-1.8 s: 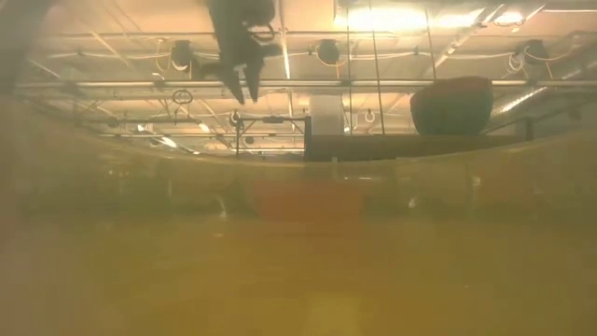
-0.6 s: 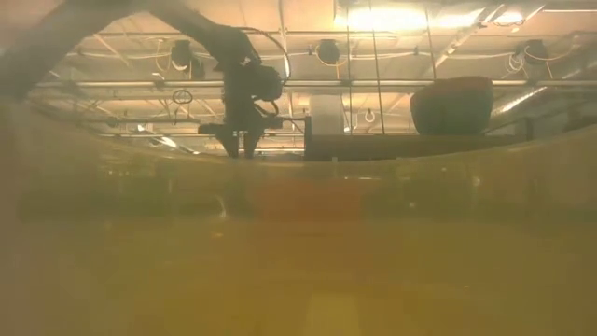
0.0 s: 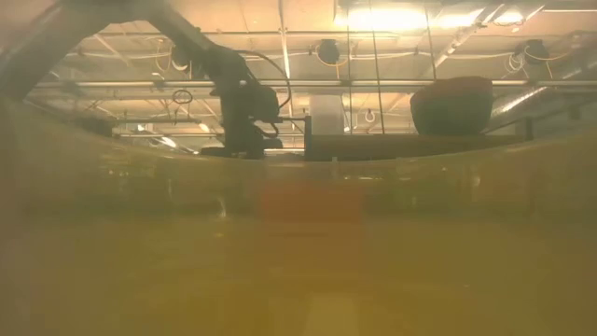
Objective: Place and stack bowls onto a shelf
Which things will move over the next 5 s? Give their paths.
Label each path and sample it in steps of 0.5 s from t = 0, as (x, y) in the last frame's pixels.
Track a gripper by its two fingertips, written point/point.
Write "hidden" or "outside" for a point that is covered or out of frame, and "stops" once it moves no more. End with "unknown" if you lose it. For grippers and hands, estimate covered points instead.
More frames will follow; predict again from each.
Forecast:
reddish-brown bowl: hidden hidden (243, 134) (243, 84) (265, 13) (312, 4) (336, 3) (346, 6) (356, 10) (360, 13) (361, 15)
robot's left gripper: (242, 186)/(253, 184) (247, 190)/(248, 190) (225, 157)/(225, 157) (212, 79)/(212, 79) (244, 21)/(244, 21) (294, 0)/outside (342, 14)/(342, 14) (350, 9)/(351, 9) (341, 13)/(341, 13) stops
robot's right gripper: (442, 4)/(449, 5) (442, 3)/(449, 3) (442, 3)/(449, 3) outside outside outside outside outside (393, 1)/(398, 6) outside/(393, 4) (383, 16)/(392, 18)

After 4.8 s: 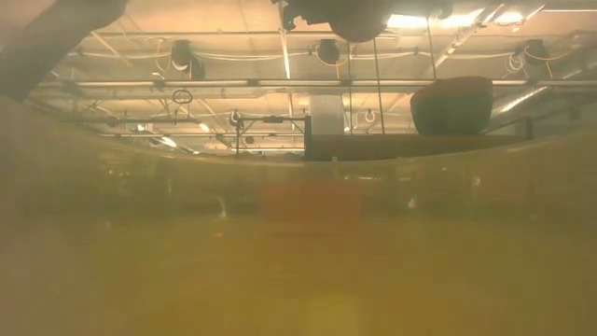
reddish-brown bowl: (359, 15) (364, 14) (368, 13) (381, 13) (396, 12) (411, 11) (422, 22) (431, 36) (438, 61) (445, 85) (447, 87)
robot's left gripper: (339, 15)/(339, 15) (344, 15)/(344, 15) (347, 16)/(348, 16) (352, 5)/(361, 0) outside outside outside outside outside stops
robot's right gripper: (383, 13)/(391, 16) (385, 16)/(393, 18) (396, 20)/(397, 20) (408, 5)/(408, 5) outside (436, 0)/(436, 0) (459, 4)/(459, 4) (448, 34)/(448, 34) (447, 60)/(447, 60) (456, 79)/(456, 79) (460, 84)/(460, 84)

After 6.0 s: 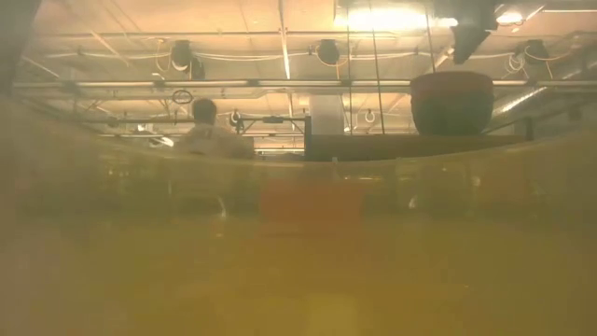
robot's left gripper: outside outside outside (261, 10)/(271, 9) (228, 36)/(238, 36) (228, 36)/(238, 36) (228, 37)/(239, 37) (206, 82)/(218, 84) (164, 141)/(176, 144) (167, 171)/(179, 172) (162, 190)/(173, 192)
robot's right gripper: (455, 64)/(459, 65) (437, 80)/(440, 80) (435, 84)/(437, 83) (452, 13)/(455, 13) (467, 15)/(466, 18) (475, 59)/(473, 62) (454, 77)/(452, 79) outside/(448, 1) outside outside outside

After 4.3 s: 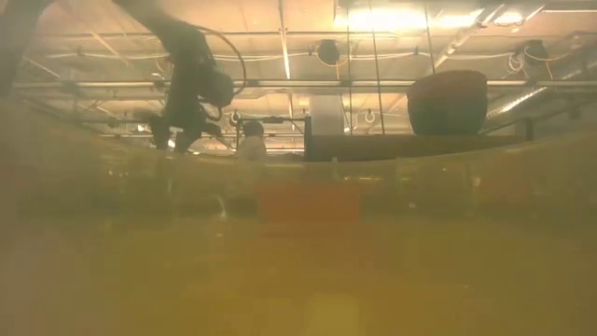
dark gray bowl: hidden hidden hidden hidden (246, 62) (286, 22) (300, 8) (307, 6) (316, 10) (323, 11) (327, 16)
robot's left gripper: (164, 160)/(177, 162) (164, 183)/(177, 185) (168, 191)/(169, 191) (209, 140)/(209, 140) (262, 36)/(262, 36) outside outside outside outside outside outside

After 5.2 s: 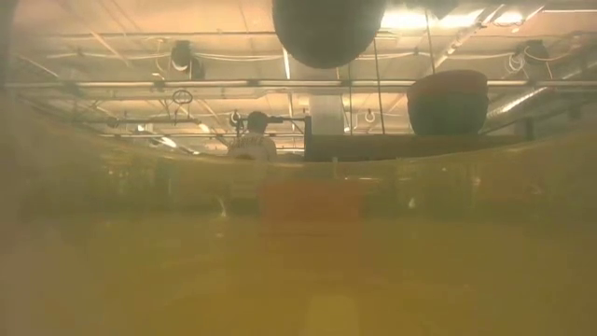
dark gray bowl: (328, 18) (356, 27) (407, 30) (443, 43) (445, 76) (442, 91) stops
robot's left gripper: outside outside outside outside outside outside outside (246, 15)/(245, 7) (230, 65)/(225, 59) (261, 90)/(255, 86) (260, 154)/(252, 152)
robot's right gripper: outside (351, 11)/(351, 11) outside (434, 32)/(434, 32) (429, 64)/(429, 64) (429, 83)/(429, 84) (419, 50)/(420, 52) outside outside stops

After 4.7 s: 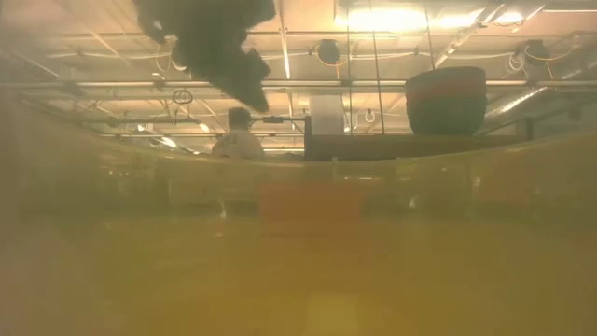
orange bowl: (309, 201) (309, 201) (309, 201) (296, 201) (291, 201) (291, 201) (291, 201) (292, 201) (296, 201) (299, 202) (301, 150)
robot's left gripper: (263, 113)/(257, 109) (268, 148)/(260, 147) (280, 173)/(272, 173) (281, 203)/(272, 204) (280, 142)/(272, 139) (264, 143)/(254, 139) (259, 145)/(250, 140) (263, 159)/(253, 154) (265, 188)/(255, 185) (279, 194)/(277, 194) (300, 146)/(299, 146)

